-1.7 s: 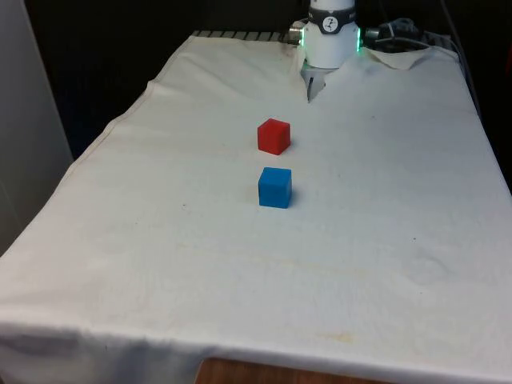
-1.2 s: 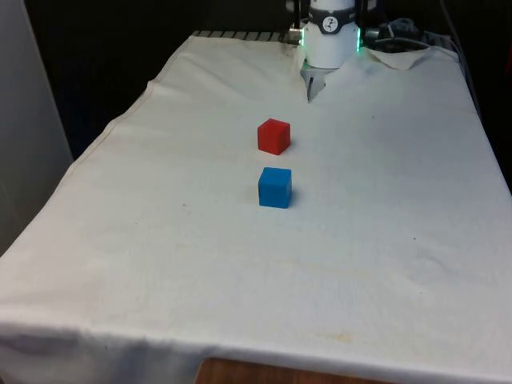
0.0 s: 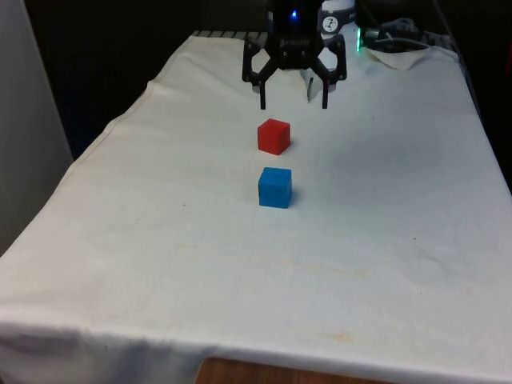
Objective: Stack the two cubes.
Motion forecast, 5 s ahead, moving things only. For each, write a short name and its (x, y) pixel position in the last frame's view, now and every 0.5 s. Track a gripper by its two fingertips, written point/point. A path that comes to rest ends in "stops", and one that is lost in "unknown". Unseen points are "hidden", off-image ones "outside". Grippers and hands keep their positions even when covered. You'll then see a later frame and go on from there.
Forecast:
blue cube: (275, 187) (275, 187) (275, 187) (275, 187) (275, 187) (275, 187) (275, 187) (275, 187) (278, 188) (282, 180) (285, 169)
black robot gripper: (263, 108)/(325, 107) (254, 110)/(315, 111) (246, 121)/(305, 124) (244, 140)/(301, 144) (245, 154)/(301, 157) (246, 166)/(302, 169) (250, 178)/(306, 180) (256, 186)/(310, 188) (261, 192)/(313, 194) (266, 187)/(308, 189) (270, 178)/(304, 179)

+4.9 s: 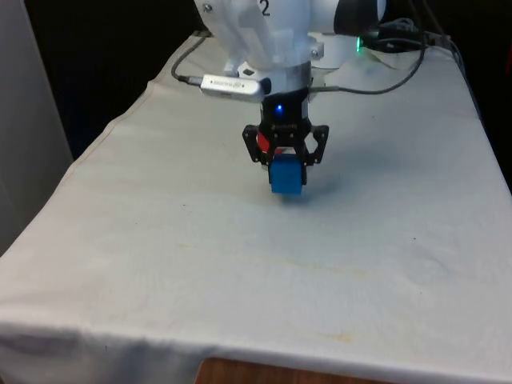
blue cube: (286, 174) (284, 150) (286, 122) (292, 108) (295, 96) (297, 87) (293, 87) (288, 91) (284, 95) (277, 109) (275, 113)
black robot gripper: (270, 182)/(304, 184) (267, 159)/(303, 159) (270, 133)/(306, 132) (276, 118)/(311, 117) (279, 108)/(313, 105) (282, 99)/(315, 96) (279, 98)/(311, 96) (275, 101)/(305, 99) (270, 105)/(300, 103) (264, 118)/(294, 117) (262, 121)/(292, 121)

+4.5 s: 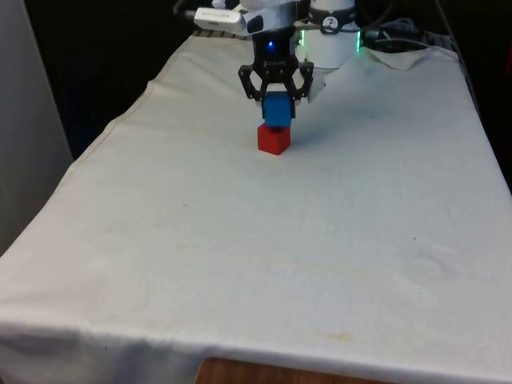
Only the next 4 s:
black robot gripper: (264, 118)/(294, 117) (262, 121)/(292, 121) (262, 123)/(292, 122) (257, 120)/(297, 120) (254, 116)/(302, 115) (255, 109)/(305, 107) (258, 104)/(311, 101) (262, 98)/(318, 94) (266, 94)/(324, 88)

